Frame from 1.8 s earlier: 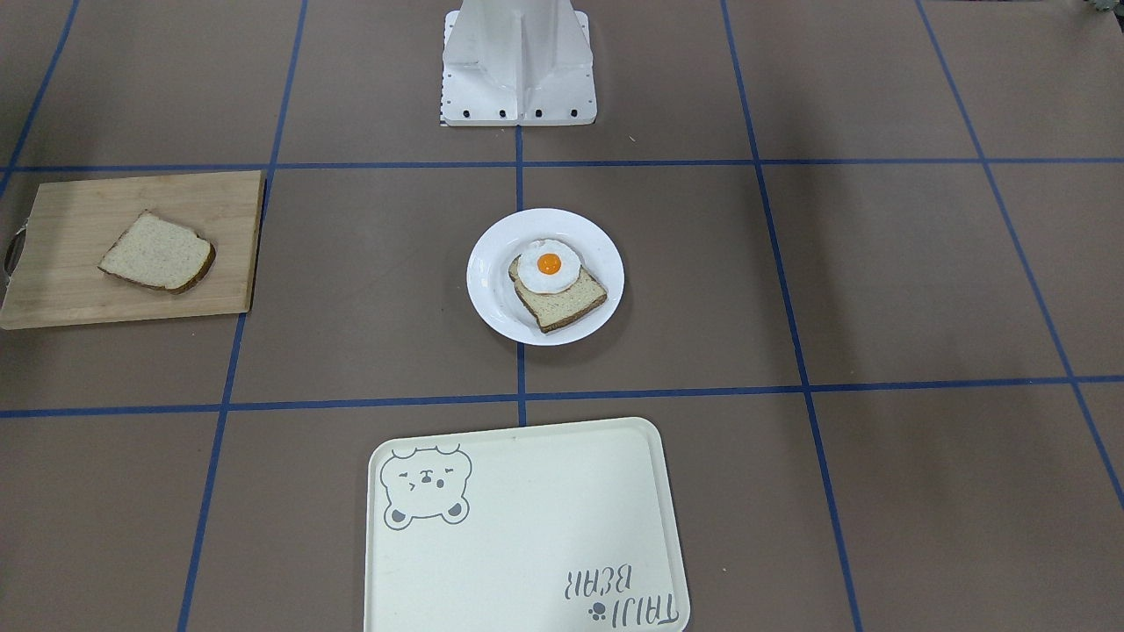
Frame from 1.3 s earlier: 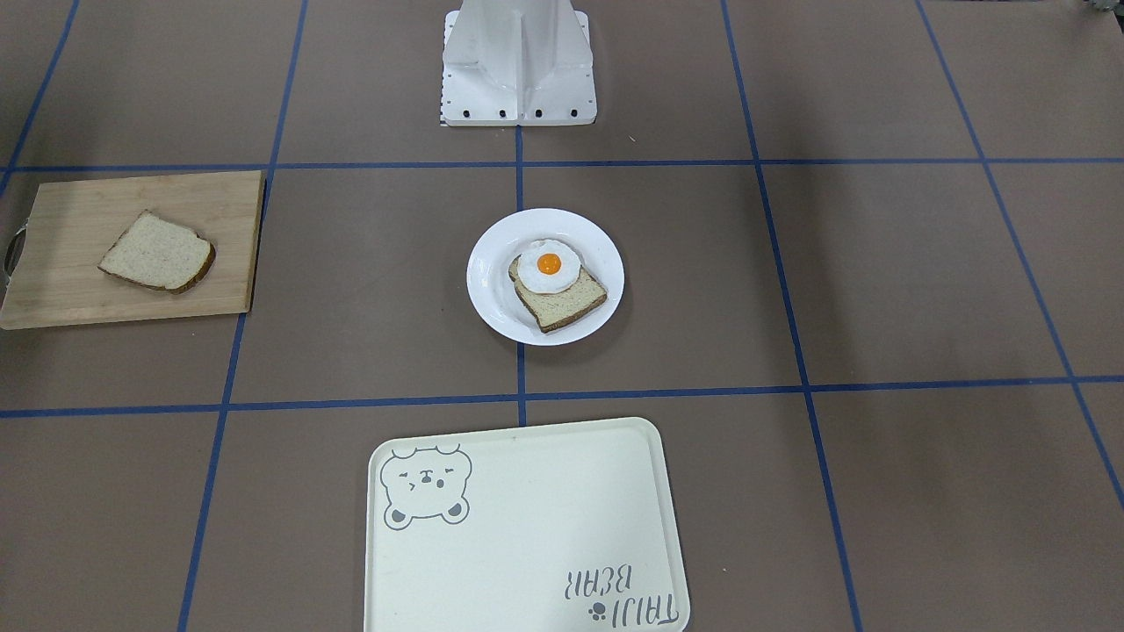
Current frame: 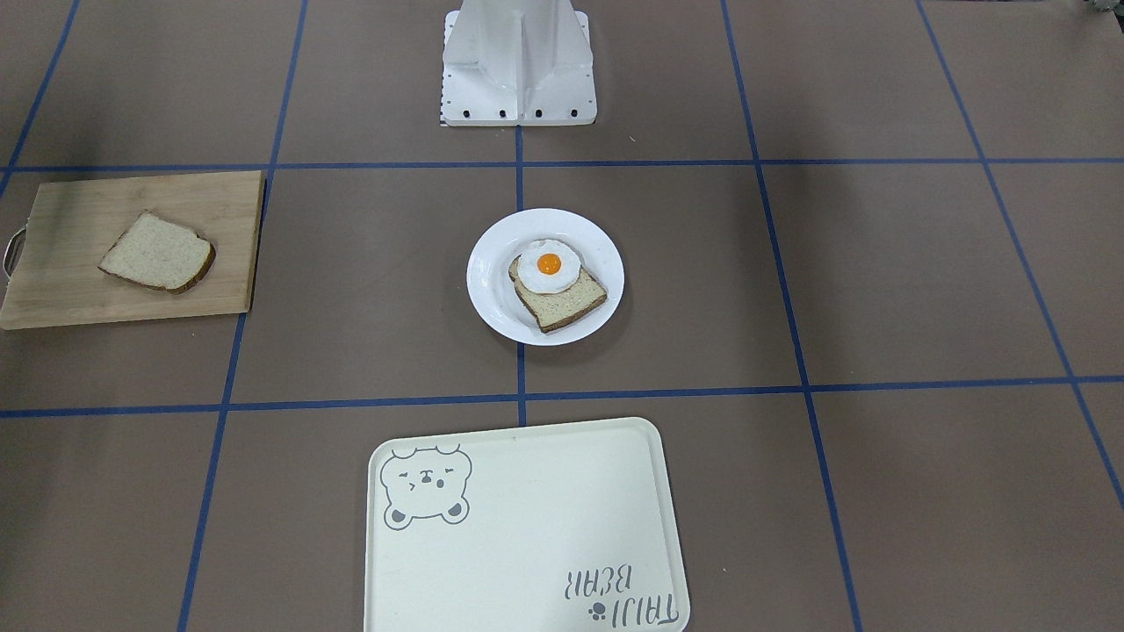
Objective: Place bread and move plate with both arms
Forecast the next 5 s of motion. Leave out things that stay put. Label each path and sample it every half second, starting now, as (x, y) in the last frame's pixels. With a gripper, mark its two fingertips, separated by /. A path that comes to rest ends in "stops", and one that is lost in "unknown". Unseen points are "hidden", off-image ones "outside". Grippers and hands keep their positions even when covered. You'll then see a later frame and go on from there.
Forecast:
plain bread slice: (158, 253) (158, 253) (158, 253) (158, 253) (158, 250) (159, 246) (160, 242) (161, 236) (168, 234) (185, 241) (201, 248)
robot's right gripper: outside (49, 247)/outside (111, 259)/(66, 258) (116, 261)/(85, 260) (129, 260)/(97, 259) (133, 259)/(108, 259) (122, 251)/(118, 251) (123, 243)/(119, 244) (110, 235)/(107, 235) (99, 229)/(97, 230) (142, 259)/(139, 260)

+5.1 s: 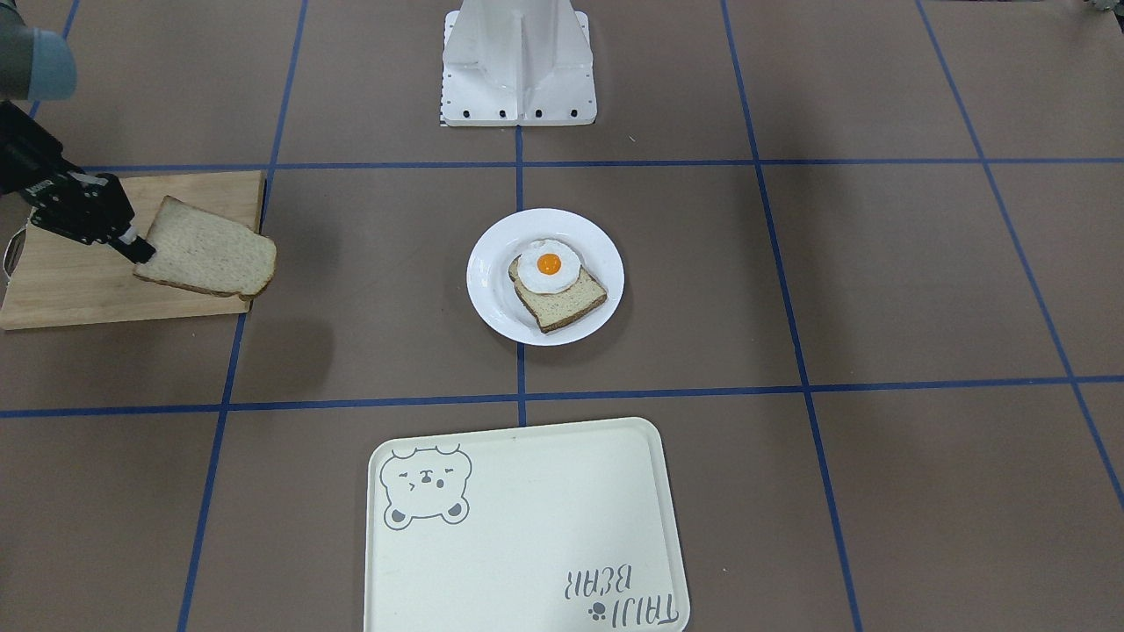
plain bread slice: (204, 249) (366, 252) (524, 255) (531, 260) (538, 266) stops
robot's left gripper: outside outside outside outside outside outside outside outside/(1069, 250) (939, 263)/(891, 239) (782, 253)/(741, 234) (668, 249)/(630, 235)
robot's right gripper: (160, 266)/(158, 267) (344, 275)/(341, 275) (465, 245)/(462, 244) (515, 250)/(513, 249) (515, 256)/(513, 255) (512, 258)/(499, 254) (486, 273)/(435, 260) (315, 342)/(240, 332) (50, 356)/outside outside outside

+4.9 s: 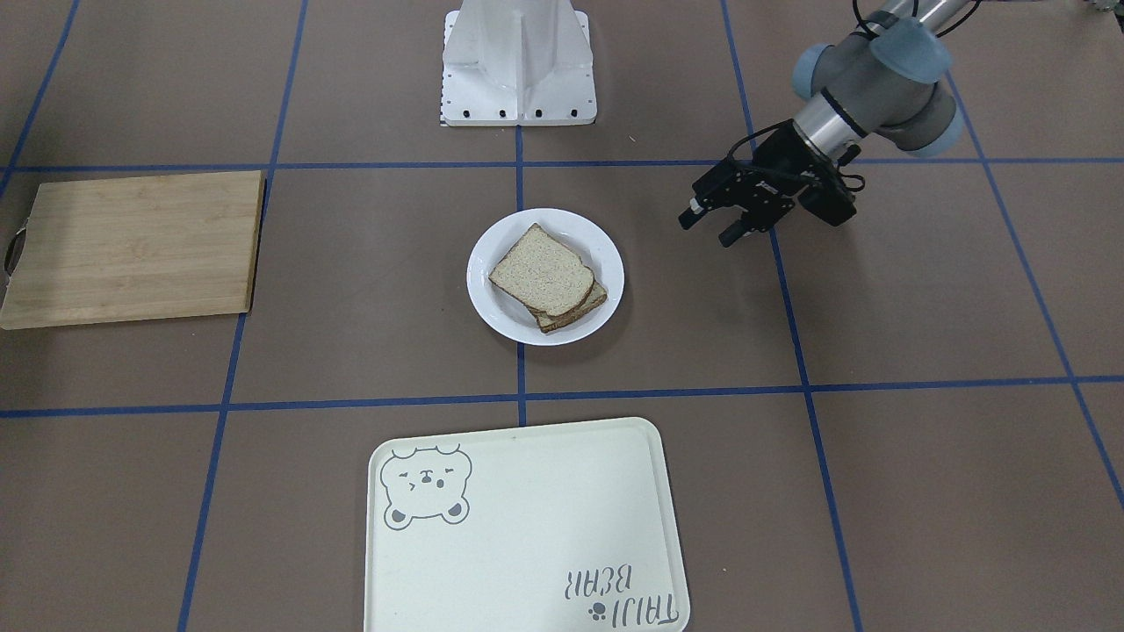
plain bread slice: (543, 272) (536, 274) (536, 274) (527, 271) (515, 267) (504, 270) (498, 300) (501, 358) (512, 442) (524, 526) (527, 551)
round white plate: (544, 276) (541, 277) (541, 277) (533, 275) (523, 273) (513, 276) (507, 305) (509, 360) (520, 439) (531, 519) (534, 542)
egg-topped bread slice: (559, 290) (554, 290) (553, 290) (546, 287) (536, 284) (528, 287) (526, 316) (529, 370) (537, 448) (545, 526) (548, 549)
fried egg: hidden hidden hidden hidden hidden (515, 260) (510, 287) (510, 342) (516, 422) (522, 502) (523, 527)
robot's left gripper: (678, 247)/(640, 232) (623, 271)/(602, 265) (619, 274)/(601, 269) (607, 267)/(590, 263) (587, 257)/(580, 255) (570, 245)/(569, 244) (556, 264)/(554, 263) (564, 378)/(563, 379) (567, 479)/(565, 480) (567, 473)/(560, 477) (622, 398)/(582, 406)

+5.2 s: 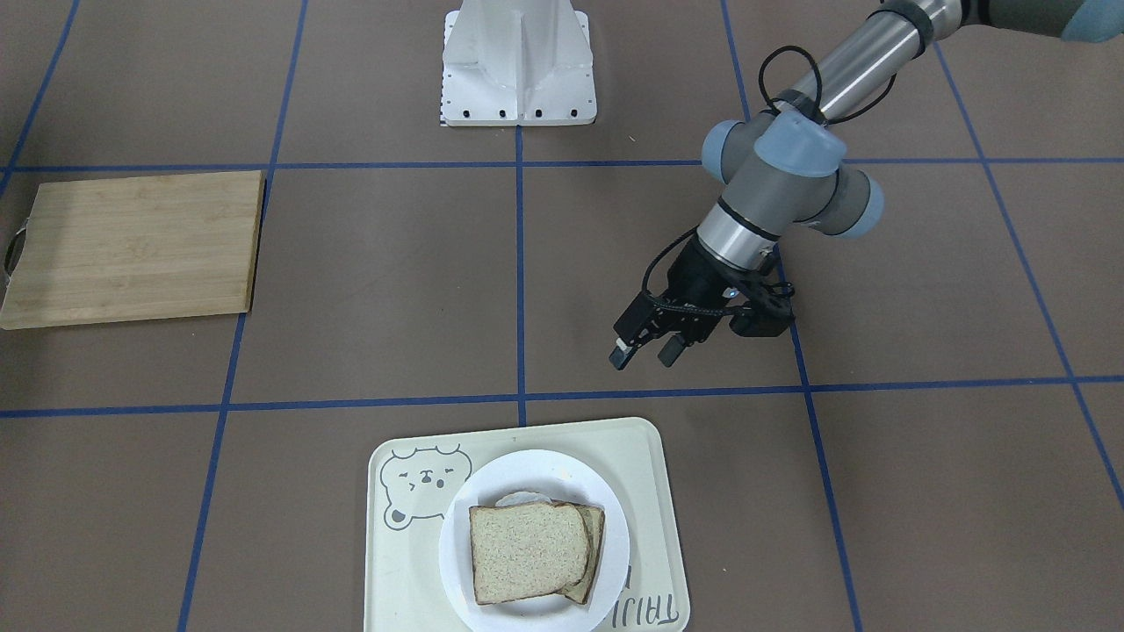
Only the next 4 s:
robot's left gripper: (659, 372)/(610, 374) (886, 355)/(817, 342) outside/(1078, 317) outside outside outside stops

